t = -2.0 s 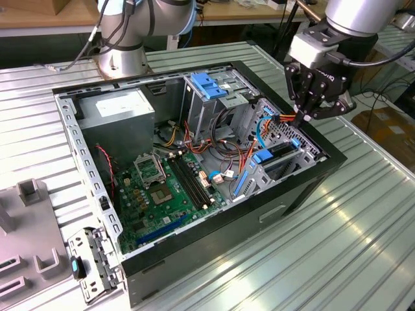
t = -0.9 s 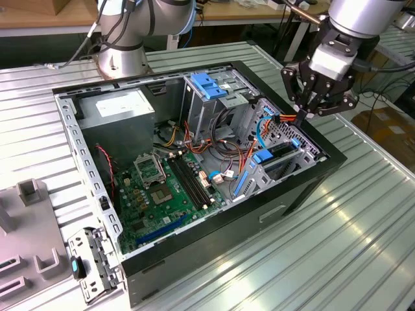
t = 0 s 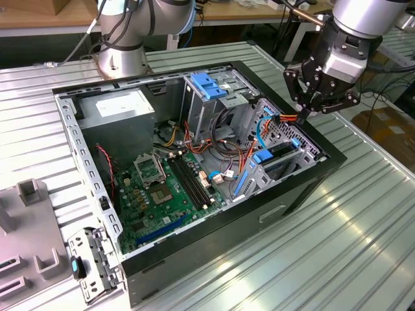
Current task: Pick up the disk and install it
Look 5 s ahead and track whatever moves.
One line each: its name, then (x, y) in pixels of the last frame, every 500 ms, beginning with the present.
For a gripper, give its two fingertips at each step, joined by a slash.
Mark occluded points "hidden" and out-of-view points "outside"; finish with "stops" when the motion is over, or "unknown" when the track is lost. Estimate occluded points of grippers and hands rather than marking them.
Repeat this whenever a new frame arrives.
gripper: (301, 118)/(301, 118) (303, 114)/(303, 114) (305, 110)/(305, 111) (306, 110)/(307, 110) (305, 110)/(305, 110) (303, 110)/(307, 111) (299, 109)/(306, 110) (298, 109)/(305, 110) (300, 112)/(307, 113) stops

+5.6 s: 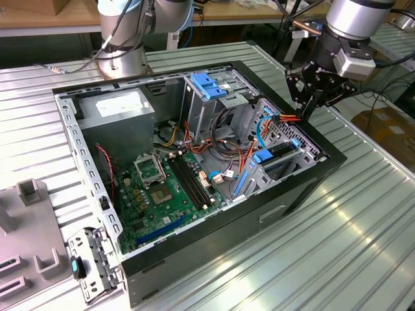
gripper: (298, 114)/(305, 115) (301, 113)/(304, 113) (303, 111)/(306, 111) (301, 112)/(304, 112) (297, 114)/(300, 114) (296, 114)/(300, 115) (296, 115)/(299, 116) stops

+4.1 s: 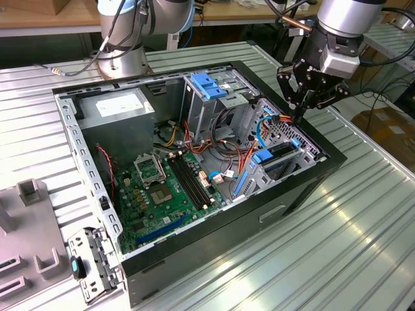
gripper: (294, 116)/(297, 117) (294, 116)/(297, 117) (294, 116)/(297, 117) (293, 117)/(296, 118) (292, 118)/(295, 119) (291, 118)/(294, 119) (290, 119)/(293, 120) (290, 120)/(293, 121) stops

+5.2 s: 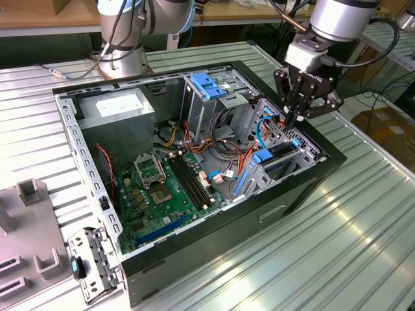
multicolored SATA power cable: (281, 121) (280, 122) (280, 122) (279, 122) (277, 124) (276, 125) stops
gripper: (289, 122)/(292, 124) (289, 123)/(292, 125) (289, 124)/(291, 126) (288, 124)/(291, 126) (287, 125)/(289, 127) (287, 127)/(289, 129) (287, 128)/(290, 130) stops

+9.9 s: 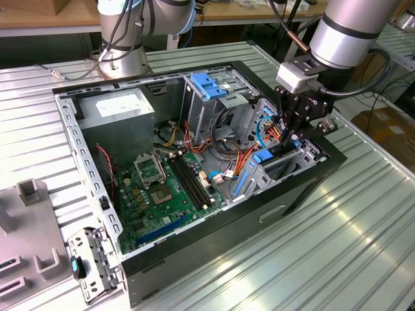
gripper: (286, 139)/(288, 141) (285, 136)/(290, 141) (288, 136)/(290, 138) (289, 137)/(289, 137) (289, 137)/(289, 137) (289, 137)/(289, 137) (288, 137)/(288, 137) (286, 138)/(287, 138) (286, 138)/(286, 138) (288, 135)/(288, 135) (290, 130)/(291, 131)

